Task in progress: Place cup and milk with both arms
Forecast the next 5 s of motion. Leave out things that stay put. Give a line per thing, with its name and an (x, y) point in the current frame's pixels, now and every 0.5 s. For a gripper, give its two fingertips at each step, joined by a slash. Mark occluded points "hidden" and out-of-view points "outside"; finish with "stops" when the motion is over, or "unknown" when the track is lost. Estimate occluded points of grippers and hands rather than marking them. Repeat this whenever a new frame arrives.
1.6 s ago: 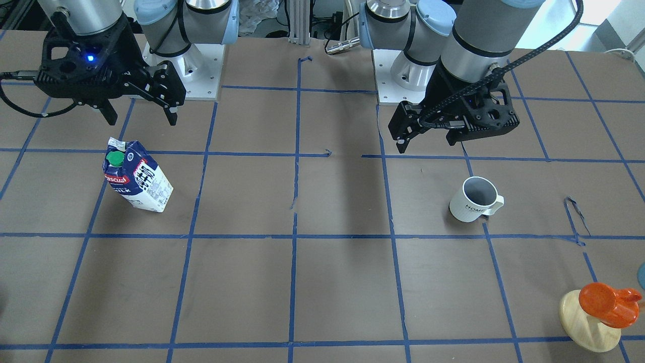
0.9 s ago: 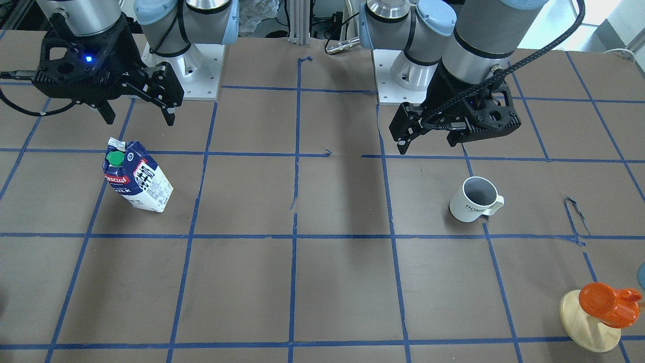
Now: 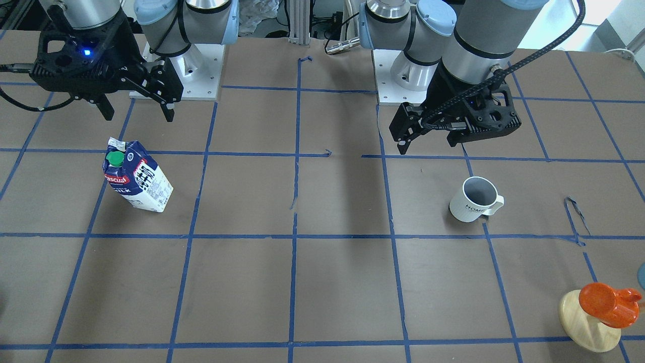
white mug: (475, 200) (475, 200) (475, 200) (475, 200) (475, 200) (475, 200) (475, 200) (470, 202) (458, 210) (444, 218) (386, 233)
robot's left gripper: (448, 144)/(403, 152) (447, 144)/(402, 152) (448, 145)/(403, 153) (465, 148)/(420, 157) (488, 163)/(449, 169) (491, 174)/(455, 177) (482, 187)/(449, 189) (469, 192)/(460, 193) (466, 199)/(464, 199) (430, 212)/(428, 213) (376, 229)/(374, 230)
robot's right gripper: (168, 117)/(113, 116) (168, 115)/(112, 114) (168, 115)/(112, 114) (166, 115)/(110, 114) (166, 117)/(110, 115) (167, 119)/(111, 117) (168, 136)/(114, 133) (131, 152)/(84, 144) (133, 155)/(91, 146) (135, 156)/(98, 146) (135, 166)/(99, 156)

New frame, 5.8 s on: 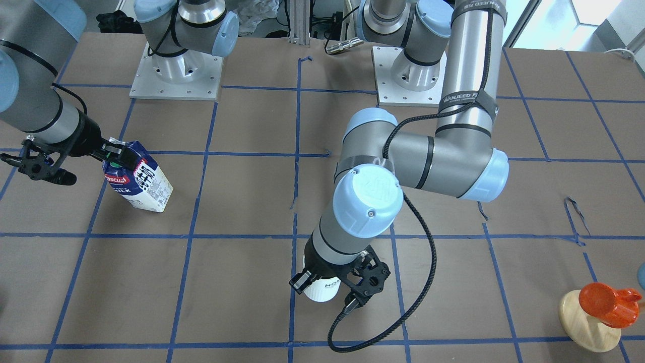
blue and white milk carton: (138, 176) (137, 177) (130, 181) (138, 197) (170, 229) (202, 262) (224, 276) (242, 284) (247, 284) (253, 284) (254, 284)
white mug: (324, 279) (300, 279) (296, 277) stops
robot's left gripper: (301, 280)/(299, 282) (288, 281)/(286, 283) (288, 276)/(278, 287) (305, 267)/(275, 298) (349, 230)/(313, 259) (406, 184)/(365, 201) (426, 146)/(385, 158) (442, 146)/(397, 148) (449, 150)/(403, 150) stops
robot's right gripper: (134, 168)/(106, 159) (131, 167)/(113, 162) (121, 168)/(106, 163) (124, 179)/(108, 176) (165, 217)/(147, 215) (211, 255)/(192, 253) (238, 268)/(219, 266) (250, 270)/(232, 268) (262, 269)/(232, 265) (259, 263)/(211, 257) (220, 204)/(170, 196)

